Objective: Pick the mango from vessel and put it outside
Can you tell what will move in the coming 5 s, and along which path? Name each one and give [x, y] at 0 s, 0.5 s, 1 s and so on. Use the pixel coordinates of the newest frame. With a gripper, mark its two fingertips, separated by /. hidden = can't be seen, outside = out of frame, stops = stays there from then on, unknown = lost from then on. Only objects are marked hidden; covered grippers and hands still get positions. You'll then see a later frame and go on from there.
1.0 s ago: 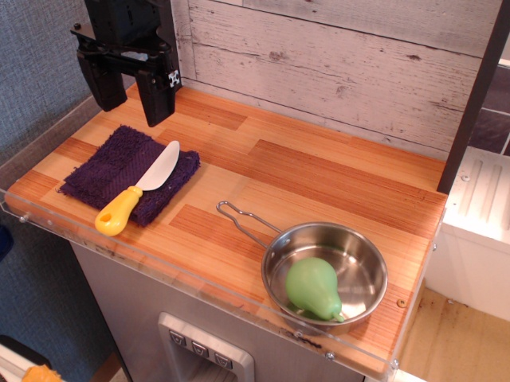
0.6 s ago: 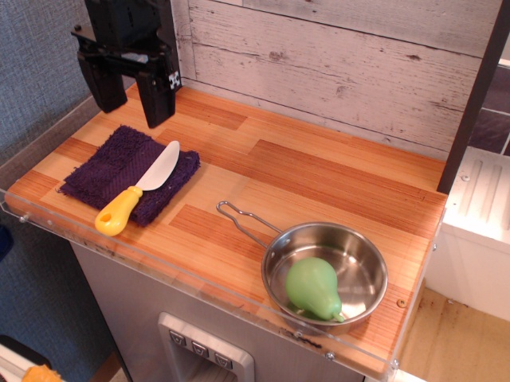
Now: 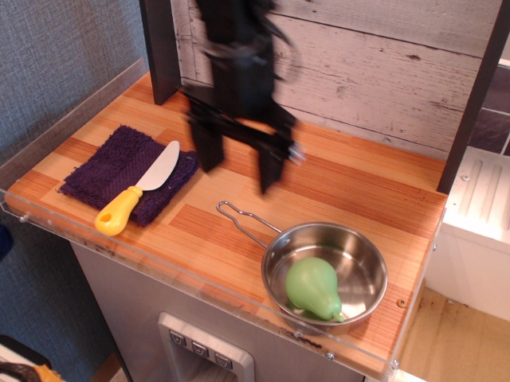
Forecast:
green toy pear: [314, 288] [314, 288] [314, 288] [308, 288] [312, 286] [340, 204] [374, 187] [380, 197] [374, 201] [362, 202] [358, 203]
black robot gripper: [212, 168]/[268, 190] [267, 223]/[329, 255] [284, 260]/[347, 291] [278, 277]/[340, 309] [284, 276]/[340, 305] [319, 198]/[364, 223] [356, 180]/[394, 205] [356, 175]/[399, 204] [333, 136]/[382, 158] [239, 109]/[290, 129] [174, 131]/[224, 153]

